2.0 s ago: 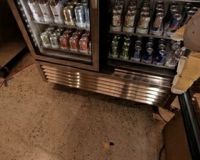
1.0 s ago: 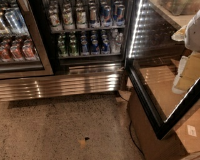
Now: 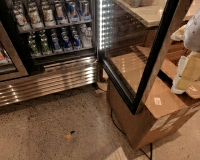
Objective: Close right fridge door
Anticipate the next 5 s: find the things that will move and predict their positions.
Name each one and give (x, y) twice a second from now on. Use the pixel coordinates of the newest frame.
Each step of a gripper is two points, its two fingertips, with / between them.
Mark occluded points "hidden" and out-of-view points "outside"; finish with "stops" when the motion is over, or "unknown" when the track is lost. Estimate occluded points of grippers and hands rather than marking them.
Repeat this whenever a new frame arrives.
steel-framed glass fridge door: (137, 48) (107, 48) (110, 52) (112, 55) stops
robot gripper: (171, 38)/(177, 92) (171, 37)/(176, 92) (171, 37)/(176, 92) (171, 36)/(175, 91) (167, 29)/(170, 79) (164, 11)/(165, 59) (163, 5)/(163, 52) (163, 6)/(162, 53) (160, 9)/(160, 54) (160, 14)/(159, 53) (158, 25)/(157, 47)

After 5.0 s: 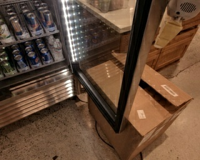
steel-framed glass fridge door: (112, 57) (112, 57) (112, 57) (139, 57) (152, 56) (156, 53) (159, 55) (159, 57) (160, 59) (162, 62) (164, 66)
robot gripper: (158, 25)/(157, 47) (156, 35)/(158, 40) (156, 36)/(158, 38) outside outside (156, 37)/(158, 39) (157, 37)/(159, 39) (156, 37)/(158, 39) (156, 37)/(158, 39) stops

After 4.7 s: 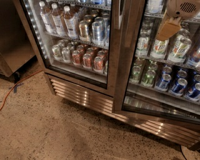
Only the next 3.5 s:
steel-framed glass fridge door: (162, 63) (164, 67) (166, 70) (163, 66) (162, 62) (162, 60) stops

